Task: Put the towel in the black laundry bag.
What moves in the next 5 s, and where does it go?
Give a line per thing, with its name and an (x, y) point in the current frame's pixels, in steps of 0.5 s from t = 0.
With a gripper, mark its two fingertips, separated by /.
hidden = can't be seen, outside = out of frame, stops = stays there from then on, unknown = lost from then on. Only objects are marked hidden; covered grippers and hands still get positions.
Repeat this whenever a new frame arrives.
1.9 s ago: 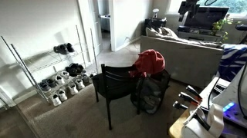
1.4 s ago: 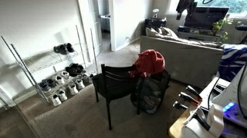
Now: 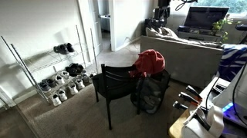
red towel: (149, 63) (149, 63) (149, 63) (149, 63) (149, 63) (149, 63) (149, 63) (150, 61) (151, 59) (154, 51) (154, 46)
gripper: (165, 24)/(158, 26) (164, 26)/(158, 28) (159, 39)/(153, 42) (155, 48)/(150, 51) (154, 49)/(149, 51) (154, 49)/(151, 51) (154, 51)/(152, 52) (154, 52)/(153, 52) (157, 46)/(156, 46) (165, 33)/(165, 33) (164, 23)/(164, 23)

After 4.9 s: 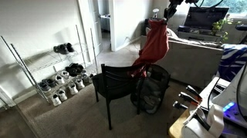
red towel: (154, 46) (154, 46) (152, 45) (149, 41) (149, 35) (148, 36) (151, 37) (159, 41) (170, 44) (164, 44) (163, 44)
gripper: (165, 24)/(164, 24) (163, 23)/(163, 24) (163, 24)/(162, 24) (156, 10)/(156, 10) (153, 5)/(153, 5) (155, 5)/(154, 4) (156, 5)/(156, 5) (173, 11)/(172, 11) (175, 13)/(174, 13) (174, 13)/(173, 13) (172, 11)/(172, 11)

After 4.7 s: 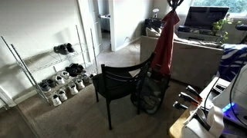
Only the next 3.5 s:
red towel: (164, 44) (163, 44) (157, 65) (153, 80) stops
gripper: (174, 12)/(173, 12) (170, 11)/(170, 11) (171, 11)/(167, 11) (173, 10)/(165, 10) stops

